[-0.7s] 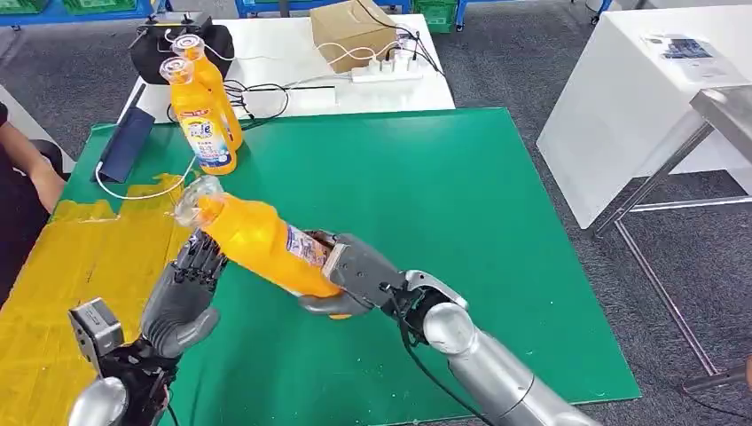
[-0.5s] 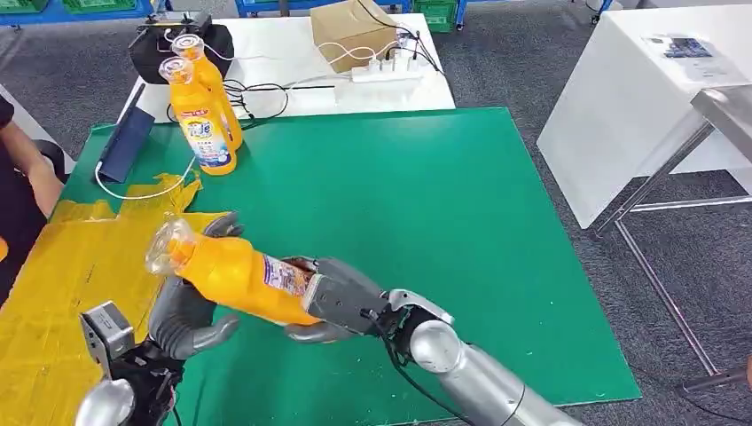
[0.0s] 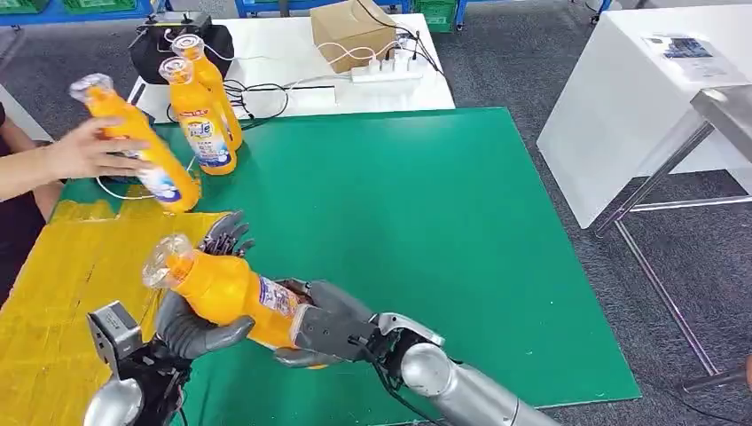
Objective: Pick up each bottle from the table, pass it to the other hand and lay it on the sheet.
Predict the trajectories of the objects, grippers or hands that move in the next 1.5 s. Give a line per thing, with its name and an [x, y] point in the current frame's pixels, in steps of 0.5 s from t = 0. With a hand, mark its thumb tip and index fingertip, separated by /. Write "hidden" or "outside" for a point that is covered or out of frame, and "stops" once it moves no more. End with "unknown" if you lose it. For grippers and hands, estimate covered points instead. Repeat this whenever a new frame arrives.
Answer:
orange detergent bottle: [237, 295] [247, 307] [250, 310] [251, 312]
orange detergent bottle: [141, 148] [201, 138] stops
left robot hand: [250, 321]/[241, 214] [262, 332]/[261, 264] [266, 335]/[262, 268] [269, 337]/[263, 271]
right robot hand: [275, 353]/[276, 282] [280, 366]/[283, 294] [285, 365]/[276, 285] [288, 365]/[271, 279]
human hand: [122, 120]/[149, 145] [200, 120]/[219, 138] [145, 170]/[157, 180] [112, 200]/[120, 206]

